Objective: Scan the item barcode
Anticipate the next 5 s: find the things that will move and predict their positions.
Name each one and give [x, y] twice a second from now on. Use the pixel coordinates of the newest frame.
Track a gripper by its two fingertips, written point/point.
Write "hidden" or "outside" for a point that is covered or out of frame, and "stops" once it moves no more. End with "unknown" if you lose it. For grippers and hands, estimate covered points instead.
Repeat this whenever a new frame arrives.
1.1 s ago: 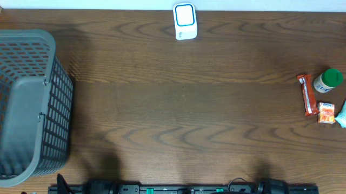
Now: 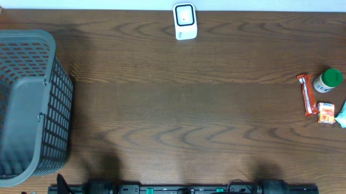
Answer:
robot's left gripper: [26, 189]/[60, 175] [26, 189]/[60, 175] [26, 189]/[60, 175] [26, 189]/[60, 175] [26, 189]/[60, 175] [26, 189]/[60, 175] [50, 142]/[81, 134] [82, 115]/[107, 111] [83, 113]/[108, 109] [87, 111]/[112, 108] [88, 110]/[113, 108]
robot's right gripper: outside [342, 187]/outside [304, 120]/outside [267, 101]/[298, 103] [257, 107]/[286, 111] stops

